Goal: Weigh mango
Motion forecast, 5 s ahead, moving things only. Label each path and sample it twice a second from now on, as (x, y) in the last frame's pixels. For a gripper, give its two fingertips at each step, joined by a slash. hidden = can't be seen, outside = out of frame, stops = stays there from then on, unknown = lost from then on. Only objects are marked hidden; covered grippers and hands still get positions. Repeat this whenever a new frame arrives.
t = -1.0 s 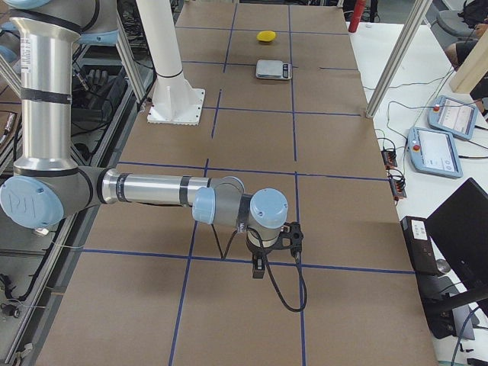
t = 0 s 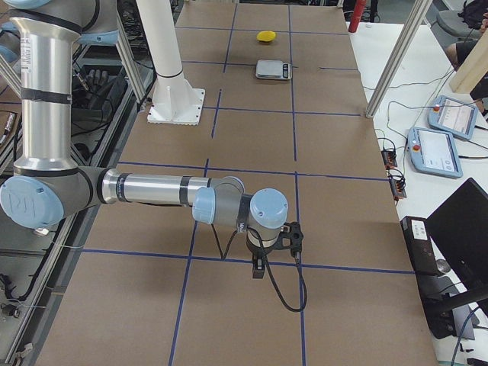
yellow mango: (266, 36) (266, 36) (266, 36) (266, 36) (266, 36) (267, 33) (272, 24) (273, 41) (274, 59) (273, 62) (272, 63)
right gripper: outside (272, 15)/(272, 9) (266, 31)/(266, 25) (265, 36)/(265, 30) (264, 40)/(265, 35) (265, 37)/(266, 31) (270, 27)/(271, 22) (272, 44)/(273, 39) (274, 63)/(274, 58) (275, 61)/(275, 54) (275, 59)/(276, 52)

